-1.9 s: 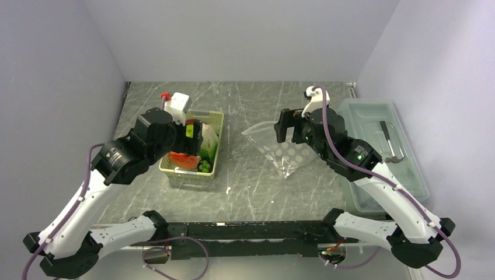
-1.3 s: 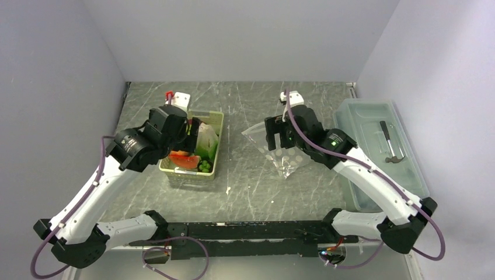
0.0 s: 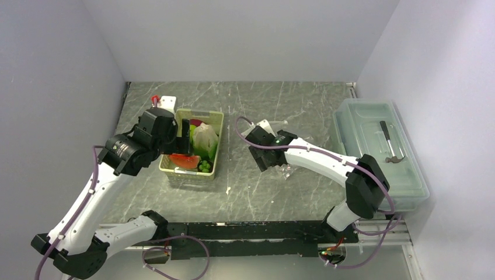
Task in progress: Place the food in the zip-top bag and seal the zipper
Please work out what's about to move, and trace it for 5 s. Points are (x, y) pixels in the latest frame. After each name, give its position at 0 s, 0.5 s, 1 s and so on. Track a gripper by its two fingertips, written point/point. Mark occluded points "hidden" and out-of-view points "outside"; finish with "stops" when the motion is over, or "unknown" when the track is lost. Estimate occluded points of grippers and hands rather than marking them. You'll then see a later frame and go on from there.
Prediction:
clear dotted zip-top bag: (278, 145) (278, 144) (280, 140) (272, 137) (259, 142) (249, 151) (245, 153) (242, 154) (239, 148) (234, 143) (211, 132)
robot's left gripper: (159, 140)/(186, 142) (158, 142)/(185, 143) (160, 143)/(187, 144) (172, 141)/(197, 142) (187, 138)/(210, 135) (193, 134)/(209, 124) (203, 140)/(215, 130) (205, 142)/(216, 133) (208, 141)/(214, 137) (209, 140)/(209, 140) (196, 127)/(196, 127)
robot's right gripper: (268, 164)/(287, 154) (281, 158)/(281, 158) (284, 150)/(284, 150) (280, 145)/(280, 145) (274, 155)/(274, 155) (272, 165)/(272, 165) (270, 167)/(270, 167) (267, 165)/(267, 165) (263, 162)/(263, 162) (262, 161)/(264, 153) (259, 160)/(266, 142)

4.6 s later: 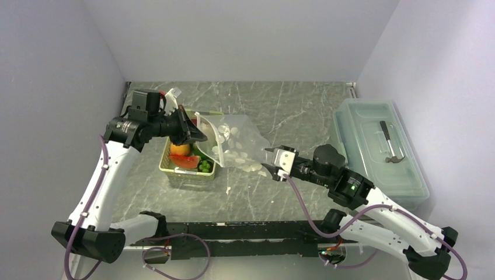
clear dotted zip-top bag: (232, 142) (202, 128) (172, 133) (153, 138) (146, 144) (144, 148) (145, 149) (145, 149) (147, 149) (151, 148) (155, 147)
light green plastic basket: (193, 145) (193, 145) (193, 145) (193, 145) (193, 145) (193, 145) (193, 148) (193, 152) (212, 151) (239, 147) (261, 145)
orange peach: (180, 148) (180, 148) (180, 148) (180, 148) (180, 148) (180, 148) (181, 155) (182, 166) (202, 166) (229, 162) (250, 160)
green apple: hidden (189, 133) (189, 133) (189, 133) (189, 133) (189, 133) (185, 138) (178, 147) (196, 146) (222, 142) (244, 140)
white and green cabbage: (206, 142) (206, 142) (206, 142) (205, 142) (205, 142) (204, 142) (203, 144) (200, 147) (219, 145) (245, 142) (267, 139)
purple sweet potato: (194, 125) (194, 125) (194, 125) (194, 125) (194, 125) (194, 125) (190, 129) (183, 135) (200, 134) (227, 131) (248, 128)
red watermelon slice: (185, 162) (185, 162) (185, 162) (185, 162) (185, 162) (185, 162) (187, 167) (191, 176) (212, 175) (240, 171) (262, 169)
green grape bunch: (204, 166) (204, 166) (204, 166) (204, 166) (204, 166) (204, 166) (207, 167) (212, 169) (234, 167) (261, 163) (283, 161)
robot's left gripper: (206, 138)/(206, 138) (188, 122)/(188, 122) (156, 126)/(156, 126) (136, 136)/(136, 136) (128, 141)/(128, 141) (130, 142)/(130, 142) (130, 143)/(130, 143) (130, 143)/(130, 143) (131, 144)/(131, 144) (137, 141)/(137, 141) (143, 139)/(143, 139)
robot's right gripper: (261, 162)/(265, 149) (257, 156)/(264, 137) (246, 143)/(260, 125) (233, 138)/(248, 129) (217, 147)/(230, 142) (212, 151)/(224, 148) (213, 155)/(222, 153) (218, 154)/(219, 154) (235, 152)/(236, 152) (267, 149)/(268, 149) (289, 146)/(289, 146)

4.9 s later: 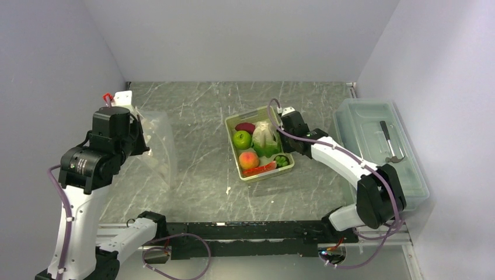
clear dotted zip-top bag: (154, 147) (161, 149) (165, 151) (172, 151) (179, 151) (186, 151) (186, 151) (185, 151) (185, 154) (187, 158) (190, 162)
light green plastic basket: (259, 145) (271, 145) stops
orange peach: (248, 160) (259, 160) (262, 159) (262, 159) (262, 159) (262, 159) (262, 159) (262, 159) (262, 159) (262, 159) hidden
green apple: (242, 140) (253, 140) (257, 137) stops
white and green cabbage: (265, 139) (275, 140) (280, 138) stops
purple sweet potato: (246, 128) (257, 128) (261, 128) hidden hidden hidden hidden (261, 128) stops
red watermelon slice: (260, 169) (271, 169) stops
green grape bunch: (282, 161) (292, 161) (294, 161) (294, 161) (294, 161) (294, 161) hidden hidden hidden hidden hidden
robot's left gripper: (142, 139)/(142, 139) (148, 141)/(148, 141) (152, 143)/(152, 143) (159, 144)/(159, 144) (169, 144)/(169, 144) (175, 143)/(175, 143) (175, 144)/(175, 144) (176, 144)/(176, 144) (176, 144)/(176, 144) (174, 147)/(174, 147) (168, 149)/(168, 149)
robot's right gripper: (286, 146)/(287, 146) (298, 146)/(298, 146) (297, 145)/(307, 143) (290, 133)/(304, 131) (265, 126)/(276, 122) (223, 135)/(235, 127) (198, 138)/(212, 129) (184, 147)/(199, 136) (194, 149)/(205, 142) (205, 140)/(205, 140) (219, 139)/(219, 139)

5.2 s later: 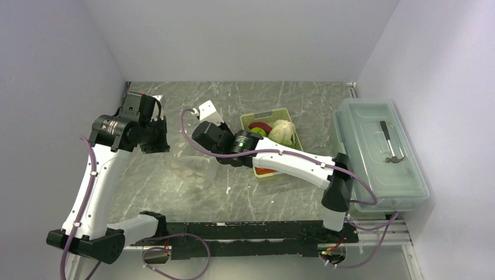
clear dotted zip-top bag: (191, 163) (198, 153) (201, 152) (204, 152) (206, 152) (207, 153) (207, 153) (198, 156) (194, 157) (191, 155) (186, 151)
robot's left gripper: (168, 149)/(168, 149) (170, 150)/(171, 150) (172, 152)/(177, 152) (176, 156)/(184, 155) (177, 159)/(186, 156) (180, 162)/(190, 157) (186, 165)/(187, 164) (177, 151)/(177, 151) (169, 148)/(169, 148) (168, 149)/(168, 149) (166, 141)/(166, 141)
robot's right gripper: (224, 134)/(224, 134) (225, 126)/(225, 126) (224, 129)/(224, 129) (220, 134)/(220, 134) (215, 135)/(215, 135) (215, 136)/(215, 136) (215, 135)/(215, 135) (221, 135)/(221, 135) (220, 136)/(220, 136) (213, 139)/(216, 137) (204, 133)/(217, 128)

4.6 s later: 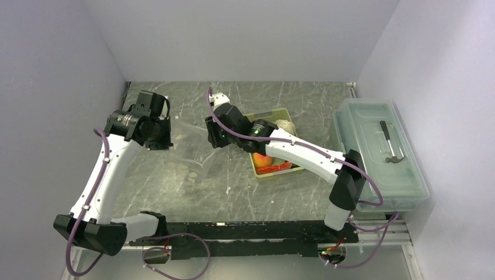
clear dotted zip-top bag: (190, 153) (184, 151) (178, 149) (180, 153) (185, 157) (184, 157) (184, 157) (184, 157) (185, 157) (187, 158) (189, 159)
orange peach: (262, 159) (262, 159) (262, 159) (262, 159) (262, 159) (262, 158) (264, 152) (265, 146) (241, 145) (211, 153) (199, 158)
robot's left gripper: (168, 148)/(168, 148) (166, 141)/(166, 141) (164, 138)/(164, 138) (165, 140)/(165, 140) (176, 145)/(176, 145) (176, 145)/(176, 145) (176, 146)/(176, 146) (176, 146)/(176, 146) (177, 146)/(177, 146) (180, 147)/(180, 147) (183, 148)/(183, 148)
robot's right gripper: (210, 138)/(216, 136) (205, 131)/(219, 125) (237, 128)/(254, 123) (259, 146)/(278, 142) (258, 152)/(278, 150) (255, 157)/(274, 155) (255, 157)/(271, 155) (260, 145)/(277, 143) (237, 145)/(253, 138) (210, 158)/(222, 145) (197, 164)/(208, 150)

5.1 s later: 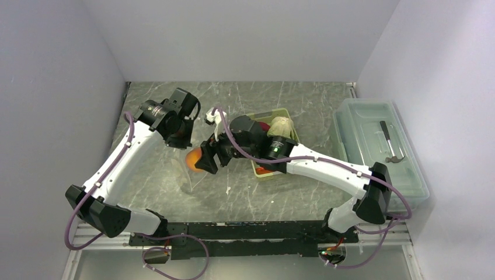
orange peach: (196, 159) (199, 160) (196, 167) (199, 168) (199, 169) (198, 170) (196, 170) stops
robot's right gripper: (196, 164)/(207, 150) (198, 165)/(209, 151) (198, 170)/(212, 152) (207, 152)/(225, 133) (235, 136)/(254, 128) (245, 138)/(263, 134) (247, 132)/(263, 129) stops

